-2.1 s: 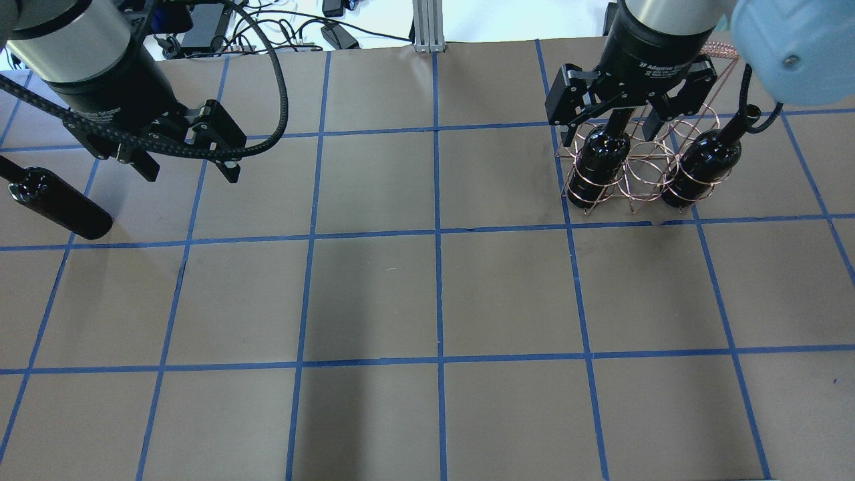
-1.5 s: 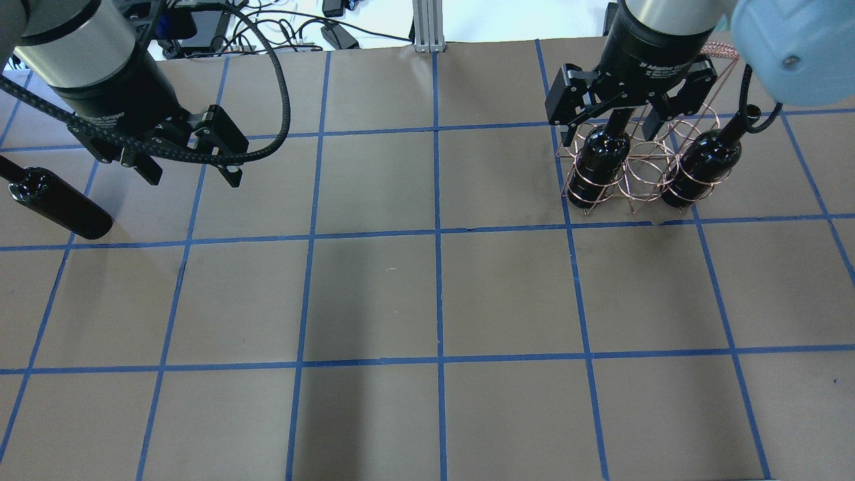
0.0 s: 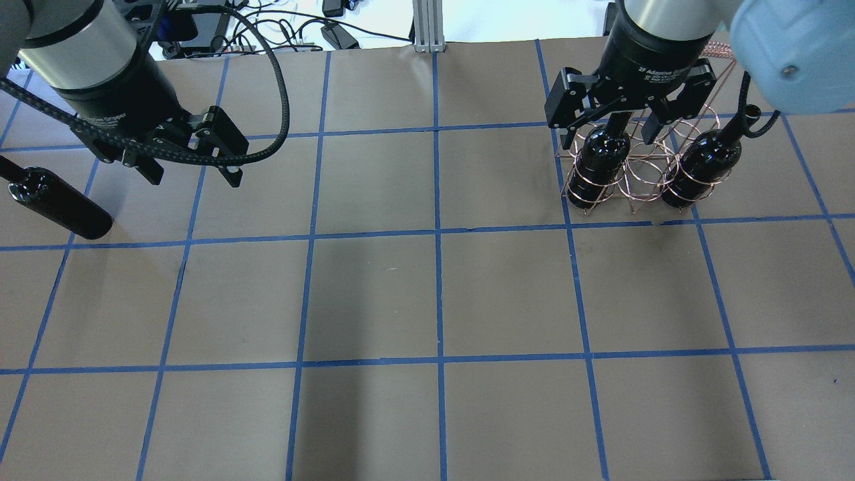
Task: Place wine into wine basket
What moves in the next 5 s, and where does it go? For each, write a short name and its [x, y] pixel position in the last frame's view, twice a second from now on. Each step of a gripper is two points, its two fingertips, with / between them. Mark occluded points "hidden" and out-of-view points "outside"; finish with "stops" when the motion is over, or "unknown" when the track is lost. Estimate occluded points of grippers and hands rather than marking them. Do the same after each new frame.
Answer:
robot's left gripper: [161, 178]/[234, 179] [163, 178]/[236, 179] [142, 173]/[216, 173] [13, 146]/[89, 140] outside outside outside outside/[18, 168] outside/[22, 174] stops

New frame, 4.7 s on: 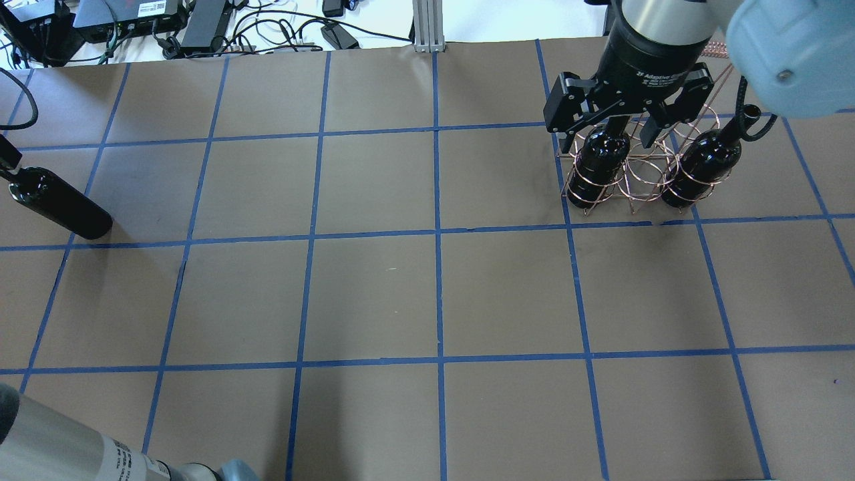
dark wine bottle: [56, 200] [56, 200] [56, 198] [54, 189] [85, 172] [142, 165] [205, 179] [263, 206] [322, 233] [350, 273] [360, 292]
robot's left gripper: outside/[18, 177] outside/[18, 178] outside/[14, 178] outside/[10, 171] [19, 146]/[38, 146] [88, 141]/[108, 139] [168, 151]/[188, 149] [242, 182]/[263, 179] [295, 212]/[317, 209] [322, 253]/[344, 251] [335, 274]/[357, 272]

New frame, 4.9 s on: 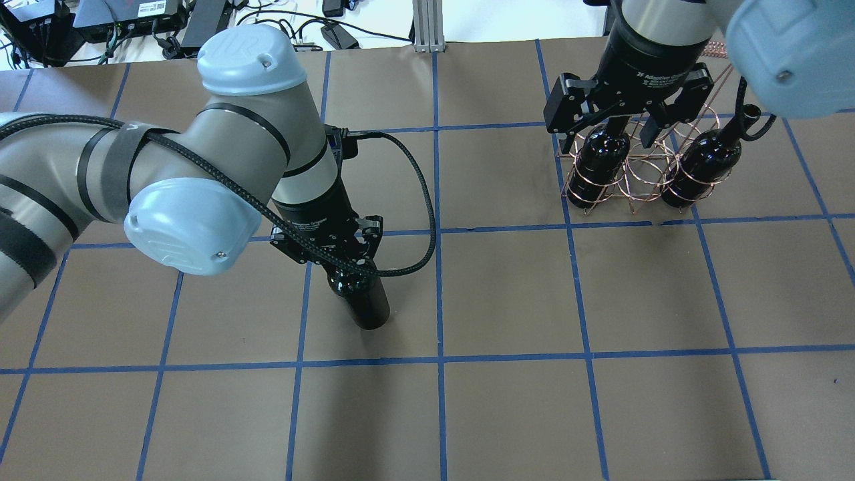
dark wine bottle: [359, 289] [364, 303] [365, 309] stops
robot's left gripper: [333, 270]/[355, 268] [340, 285]/[362, 284] [342, 289]/[363, 288] [333, 284]/[370, 283] [308, 252]/[373, 249] [233, 170]/[302, 160] [157, 136]/[228, 126] [157, 146]/[228, 136] [153, 148]/[224, 138] [146, 147]/[218, 137] [134, 150]/[207, 141]
robot's right gripper: [565, 147]/[640, 142] [565, 147]/[640, 142] [565, 147]/[640, 142] [565, 148]/[640, 142] [566, 149]/[641, 143] [550, 147]/[624, 145] [458, 160]/[532, 162] [348, 206]/[417, 213] [321, 243]/[386, 249] [326, 278]/[388, 283] [323, 284]/[383, 289]

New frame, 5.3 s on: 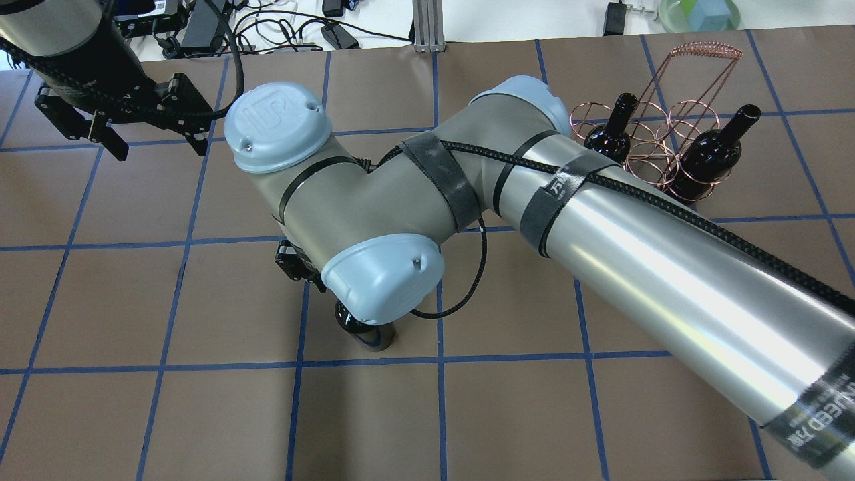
dark wine bottle: [363, 314] [359, 317] [358, 317] [358, 317] [358, 317] [358, 317] [358, 317] [358, 317] [399, 296] [454, 269] [509, 242]
robot's right gripper: [329, 285]/[379, 289] [343, 287]/[362, 289] [351, 285]/[351, 285] [347, 287]/[361, 288] [338, 289]/[372, 291] [336, 292]/[370, 294] [336, 294]/[366, 296] [337, 295]/[361, 297] [337, 294]/[359, 295] [374, 257]/[398, 258] [497, 209]/[522, 209]

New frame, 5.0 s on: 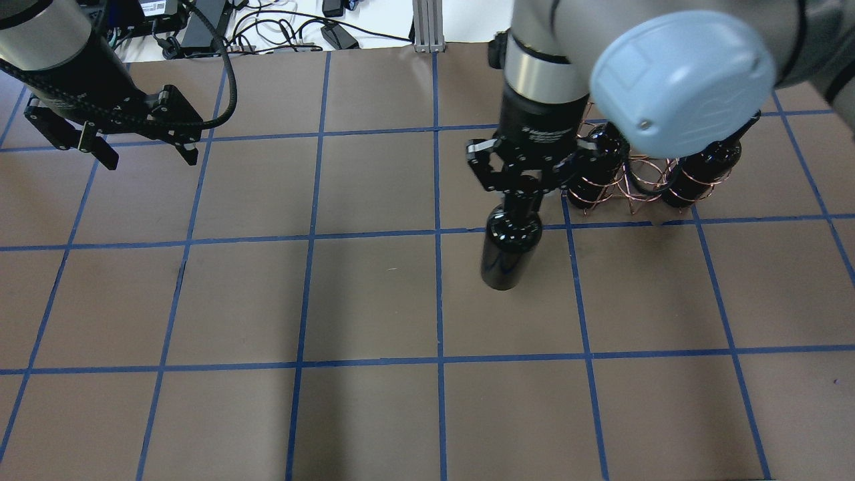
dark wine bottle: [512, 240] [629, 206] [674, 167] [687, 127] [682, 112] [677, 114] [675, 124] [673, 134] [662, 148] [656, 157] [655, 162]
robot's right gripper: [504, 207]/[529, 207] [645, 165]/[671, 162] [700, 113]/[727, 109] [707, 80]/[733, 75] [702, 65]/[726, 59] [697, 69]/[720, 63] [694, 80]/[716, 74] [691, 91]/[712, 84] [680, 109]/[699, 102] [670, 122]/[688, 115] [667, 123]/[692, 113]

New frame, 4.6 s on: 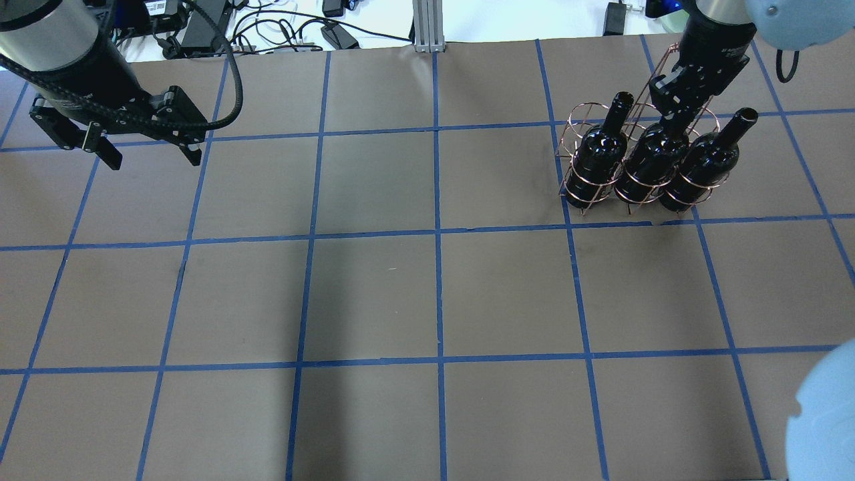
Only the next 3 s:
robot's left gripper: [119, 163]/[193, 158] [127, 160]/[201, 156] [140, 158]/[215, 157] [156, 160]/[230, 158] stops
robot's right gripper: [669, 123]/[687, 116] [664, 122]/[699, 108] [674, 107]/[734, 84] [628, 108]/[701, 91] [575, 116]/[653, 103] [600, 100]/[682, 92] [616, 110]/[700, 109]

